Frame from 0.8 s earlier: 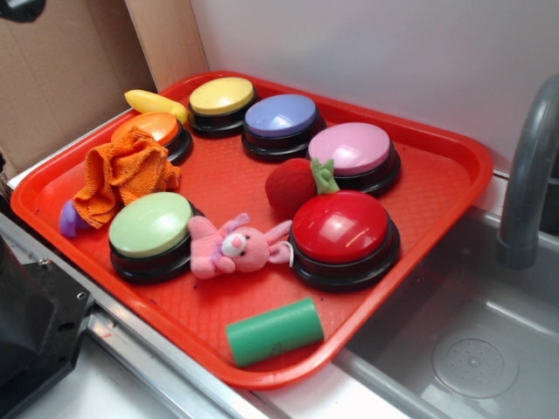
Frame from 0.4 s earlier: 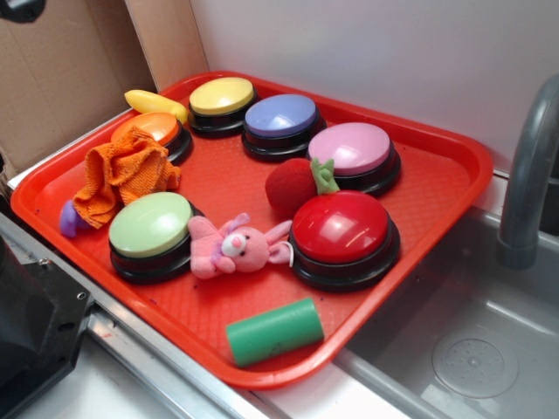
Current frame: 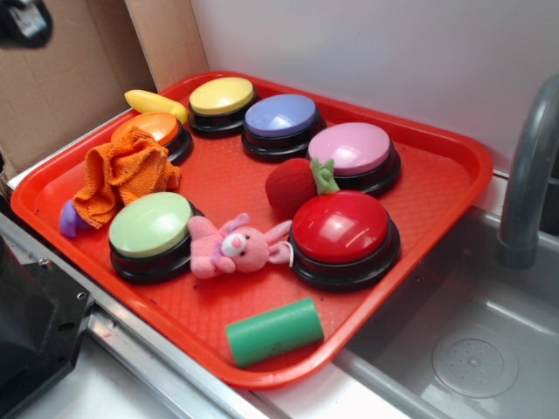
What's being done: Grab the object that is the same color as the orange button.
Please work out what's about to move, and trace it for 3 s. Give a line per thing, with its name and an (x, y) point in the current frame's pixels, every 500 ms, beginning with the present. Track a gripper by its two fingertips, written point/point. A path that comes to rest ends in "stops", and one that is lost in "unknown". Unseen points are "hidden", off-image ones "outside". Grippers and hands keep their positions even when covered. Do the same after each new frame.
orange cloth: (125, 175) (125, 175) (125, 175) (127, 179) (128, 181) (123, 139) (117, 96)
robot's right gripper: outside/(38, 39) (36, 96)/(103, 87) (76, 145)/(139, 138) (106, 175)/(166, 170) (121, 184)/(163, 179) (123, 166)/(149, 163) (126, 93)/(147, 92)

